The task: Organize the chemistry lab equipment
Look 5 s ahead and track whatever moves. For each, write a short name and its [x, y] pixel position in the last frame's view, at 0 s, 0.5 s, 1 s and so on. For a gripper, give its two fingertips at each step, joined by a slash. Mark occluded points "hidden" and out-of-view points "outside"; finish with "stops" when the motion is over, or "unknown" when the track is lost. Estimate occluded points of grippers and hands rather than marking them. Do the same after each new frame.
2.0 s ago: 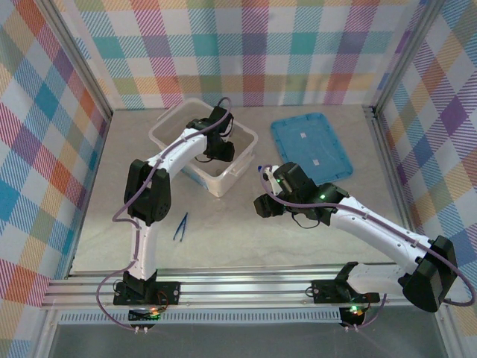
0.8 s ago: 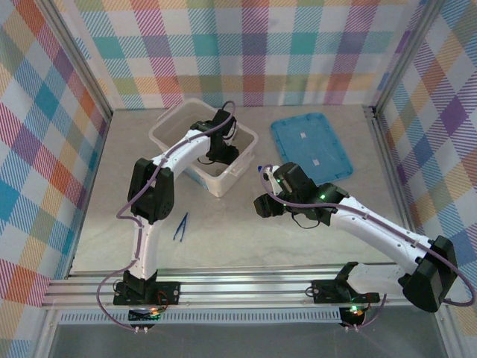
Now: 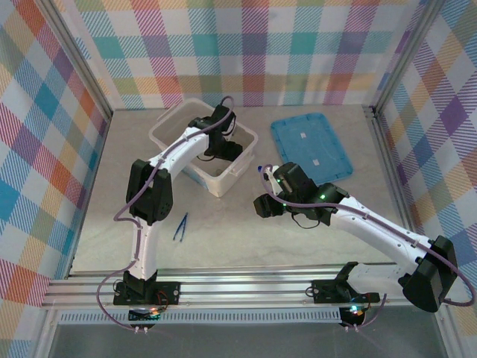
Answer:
robot's left gripper: [219, 154]/[236, 158] [215, 141]/[235, 144] [208, 143]/[228, 148] [203, 172]/[222, 178] [196, 199]/[215, 205] [205, 207]/[223, 212] [209, 207]/[227, 212] [212, 207]/[228, 211] [211, 206]/[226, 210] [212, 205]/[226, 209] [211, 206]/[222, 208]
robot's right gripper: [258, 205]/[272, 199] [257, 205]/[272, 199] [257, 204]/[271, 198] [248, 208]/[263, 200] [242, 207]/[258, 196] [243, 216]/[259, 202] stops

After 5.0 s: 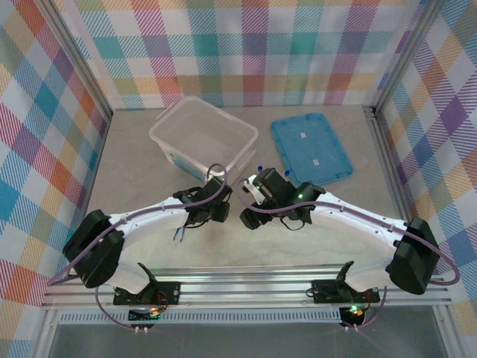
robot's left gripper: [211, 206]/[222, 208] [200, 204]/[211, 207] [198, 175]/[210, 178] [200, 148]/[212, 150] [201, 151]/[212, 152] [202, 153]/[212, 153] [203, 154]/[214, 155] [204, 155]/[214, 156] [205, 159]/[215, 160] [205, 157]/[217, 158] [205, 157]/[219, 159]

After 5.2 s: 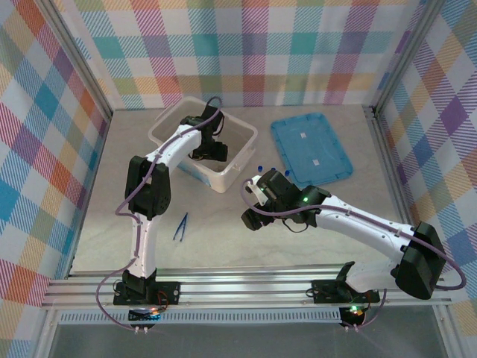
robot's left gripper: [203, 157]/[220, 158] [201, 149]/[219, 151] [195, 142]/[217, 144] [185, 165]/[207, 168] [173, 201]/[194, 203] [169, 222]/[189, 222] [173, 225]/[192, 224] [173, 230]/[191, 226] [179, 230]/[190, 227] stops
robot's right gripper: [246, 218]/[263, 204] [247, 217]/[264, 204] [247, 216]/[264, 203] [250, 211]/[267, 198] [234, 197]/[253, 183] [231, 198]/[249, 184] [231, 199]/[249, 184] stops

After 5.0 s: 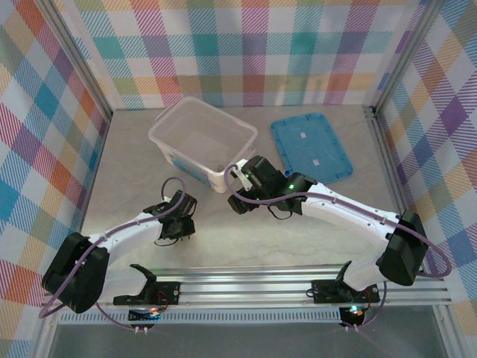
blue tweezers: [184, 227] [183, 226] [182, 224] [181, 206] hidden hidden [190, 129] [192, 133] [195, 139] [196, 146] [197, 150]
robot's left gripper: [179, 229]/[187, 227] [180, 229]/[184, 228] [180, 227]/[182, 227] [180, 206]/[183, 206] [176, 176]/[179, 175] [180, 141]/[183, 140] [191, 127]/[194, 127] [191, 132]/[194, 131] [194, 142]/[197, 142] [193, 148]/[198, 147] [190, 149]/[201, 147]

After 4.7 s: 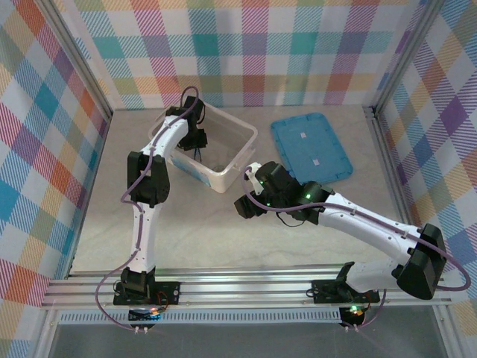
translucent plastic bin: [203, 143] [203, 143] [202, 144] [192, 151] [182, 160] [176, 171] [178, 171] [180, 171] [185, 173] [189, 175] [189, 175]
blue tweezers: [197, 149] [197, 150] [197, 150] hidden hidden [165, 189] [167, 189] [168, 189] [174, 190] [178, 191] [179, 192]
robot's left gripper: [192, 148]/[199, 147] [189, 152]/[201, 150] [187, 151]/[202, 149] [183, 164]/[198, 161] [184, 174]/[199, 170] [187, 181]/[202, 178] [200, 172]/[215, 169] [211, 171]/[225, 169] [213, 179]/[226, 179] [212, 183]/[226, 184] [193, 161]/[211, 161]
robot's right gripper: [238, 204]/[255, 193] [239, 205]/[256, 194] [238, 206]/[255, 194] [238, 206]/[255, 194] [239, 205]/[256, 193] [238, 204]/[256, 193] [240, 203]/[259, 191] [242, 202]/[262, 191] [243, 201]/[263, 190] [264, 177]/[286, 175] [296, 157]/[318, 167]

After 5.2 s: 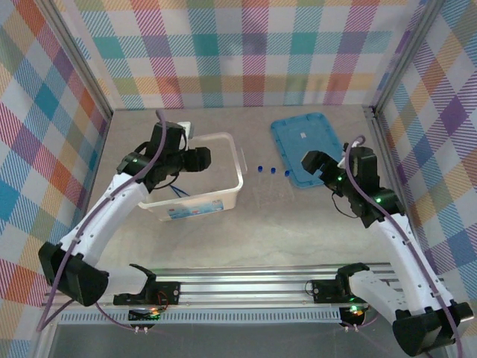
translucent plastic bin: [189, 175] [189, 175] [189, 175] [189, 175] [189, 175] [188, 173] [187, 171] [188, 169] [188, 167] stops
blue tweezers: [179, 192] hidden hidden [179, 192] [179, 192] [178, 189] [178, 185] [180, 182] [181, 181] hidden hidden
robot's left gripper: [188, 156]/[206, 156] [175, 170]/[194, 170] [169, 197]/[187, 197] [160, 221]/[177, 218] [162, 223]/[180, 219] [155, 210]/[172, 205] [150, 202]/[167, 196] [159, 196]/[175, 191] [184, 197]/[200, 194] [194, 191]/[209, 188] [195, 190]/[211, 188]
robot's right gripper: [307, 159]/[327, 173] [317, 166]/[328, 187] [321, 168]/[327, 190] [319, 170]/[325, 193] [318, 173]/[324, 195] [318, 173]/[324, 195] [318, 171]/[324, 193] [319, 167]/[322, 191] [320, 164]/[322, 188] [319, 155]/[319, 177] [319, 151]/[319, 173]

